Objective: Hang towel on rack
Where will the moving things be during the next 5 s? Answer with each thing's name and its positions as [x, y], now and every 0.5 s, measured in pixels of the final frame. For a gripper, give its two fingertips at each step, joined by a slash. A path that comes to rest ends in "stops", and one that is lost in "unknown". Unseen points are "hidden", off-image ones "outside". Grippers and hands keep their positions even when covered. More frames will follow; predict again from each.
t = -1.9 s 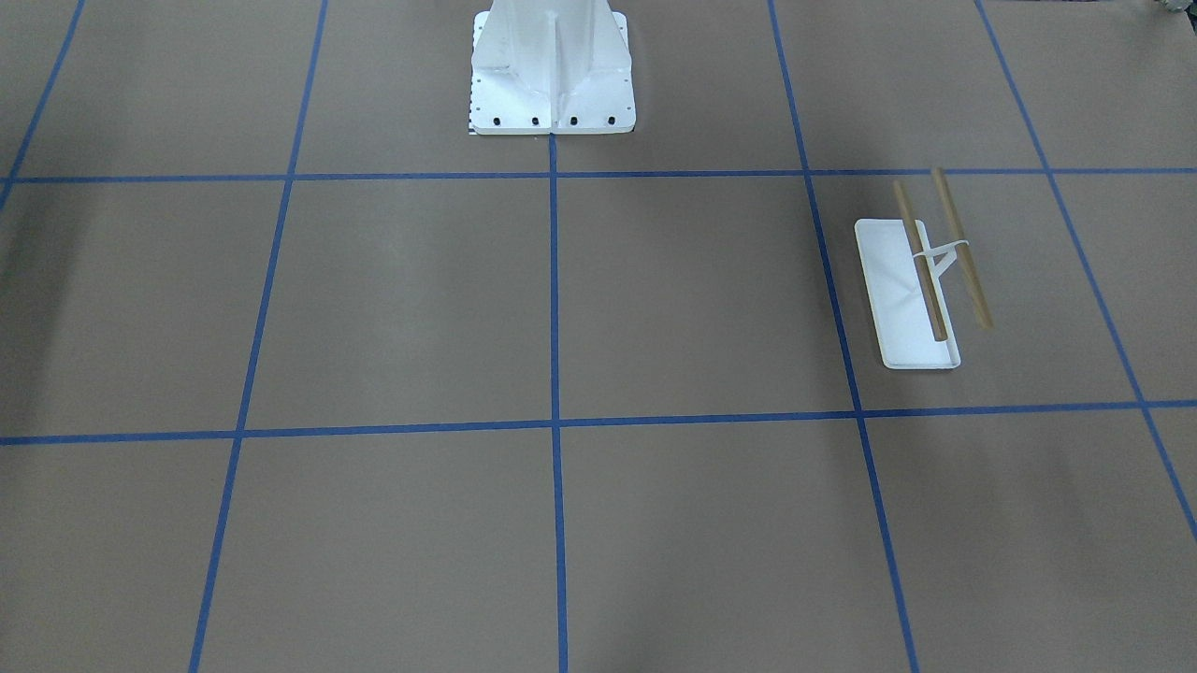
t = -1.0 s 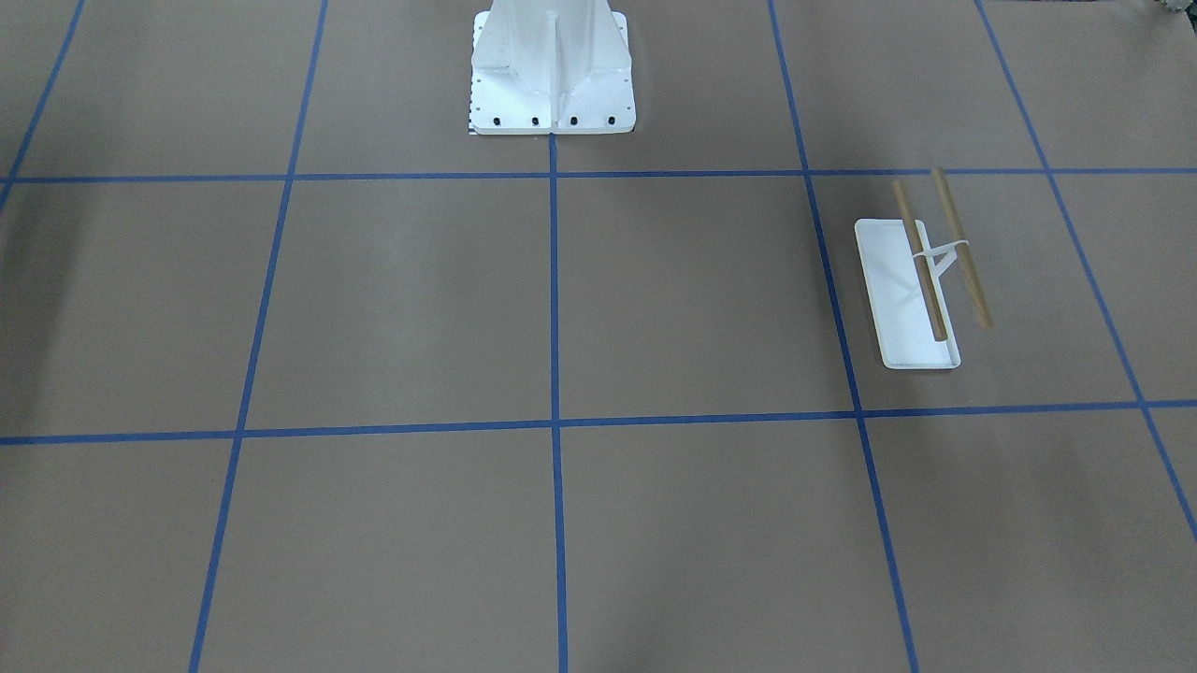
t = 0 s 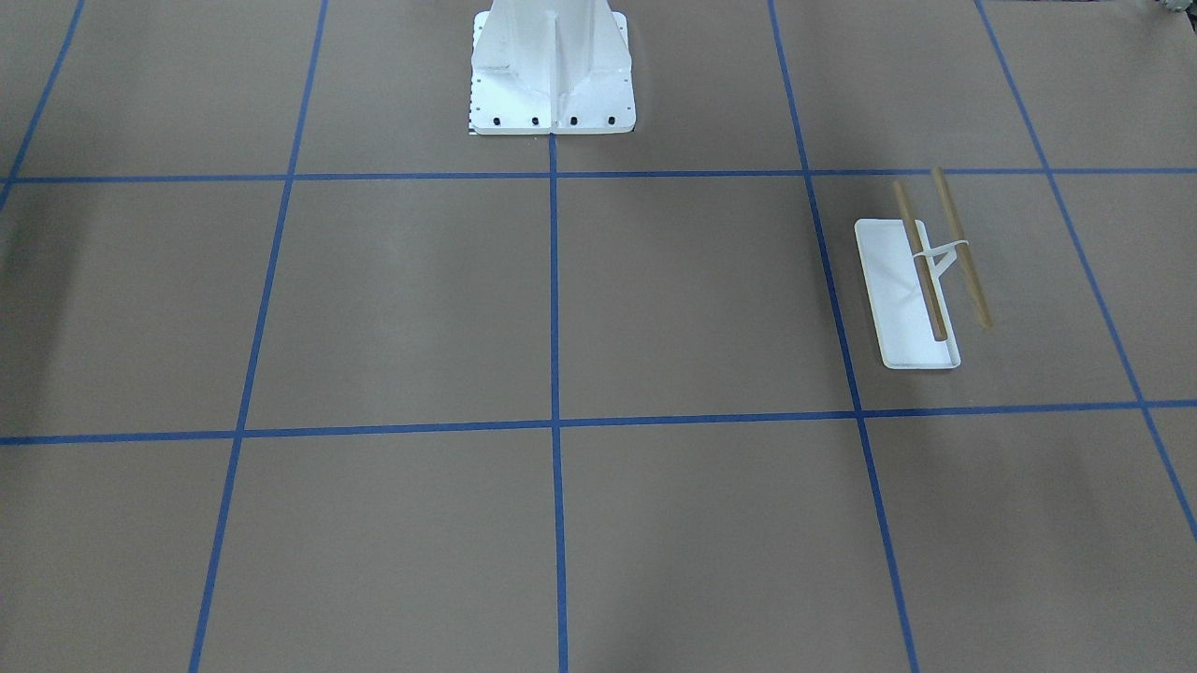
blue and grey towel: hidden hidden hidden hidden hidden hidden hidden hidden hidden [19, 336] [152, 317]
robot's left gripper: outside outside outside outside outside outside outside outside outside [1106, 347]/[1057, 362] [858, 341]/[805, 368]
robot's right gripper: outside outside outside outside outside outside outside outside outside outside [123, 269]/[121, 269]

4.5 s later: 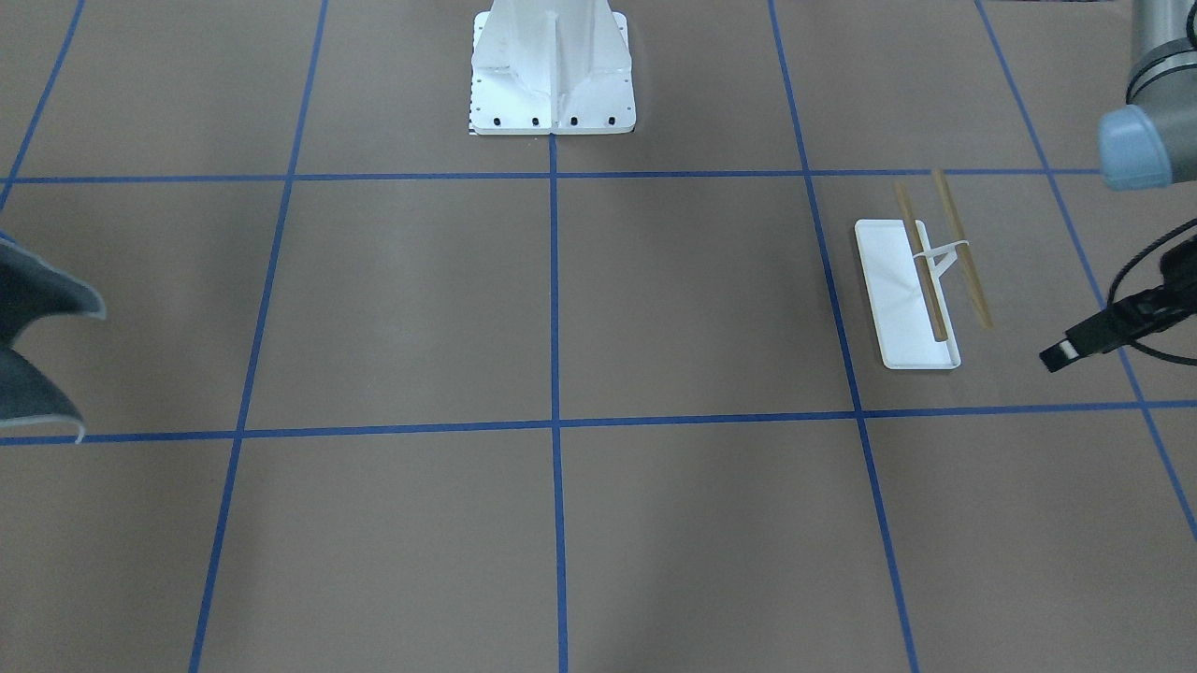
blue and grey towel: [19, 336] [162, 315] [304, 294] [408, 252] [456, 208] [469, 195] [466, 196] [463, 198] [497, 236] [559, 302] [622, 357]
robot's left gripper: [1090, 348]/[1041, 364] [842, 339]/[788, 367] [699, 311]/[644, 342] [635, 299]/[578, 328] [609, 297]/[549, 325] [580, 289]/[521, 315] [571, 283]/[513, 309] [540, 284]/[509, 296] [524, 290]/[523, 291] [542, 305]/[541, 306] [607, 295]/[606, 296]
robot's right gripper: outside [137, 269]/[135, 269] [306, 267]/[304, 267] [371, 233]/[369, 233] [441, 182]/[439, 182] [449, 176]/[447, 177] [447, 177]/[445, 178] [446, 179]/[444, 179] [446, 179]/[445, 180] [444, 173]/[425, 181] [387, 195]/[313, 216]

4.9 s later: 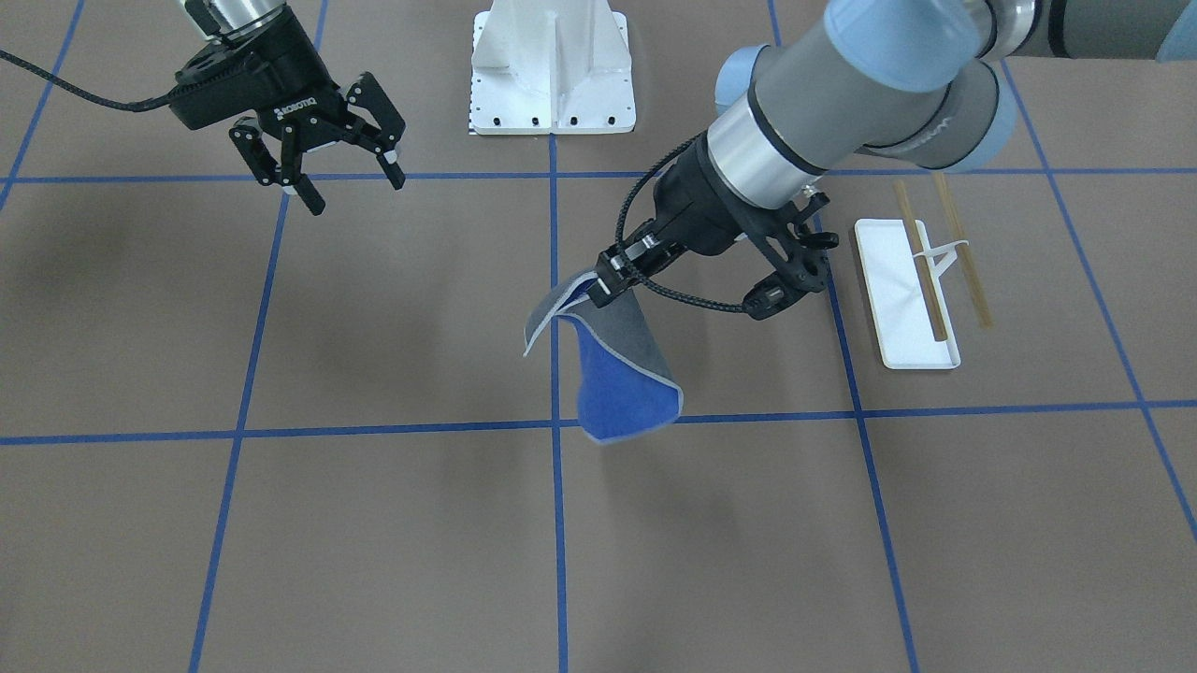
blue and grey towel: [613, 361] [697, 327] [780, 293] [859, 270] [909, 262] [928, 259] [947, 256] [952, 255] [938, 256] stops
robot's left gripper: [596, 298]/[594, 299] [734, 276]/[733, 276] [841, 254]/[840, 255] [908, 240]/[907, 240] [986, 235]/[985, 235] [1037, 247]/[1037, 247] [1067, 263]/[1066, 263] [1102, 278]/[1077, 284] [1154, 287]/[1102, 296] outside outside
robot's right gripper: [398, 189]/[327, 211] [276, 234]/[188, 249] [135, 292]/[40, 307] [42, 324]/outside [24, 329]/outside [27, 325]/outside [27, 326]/outside [14, 322]/outside outside outside outside

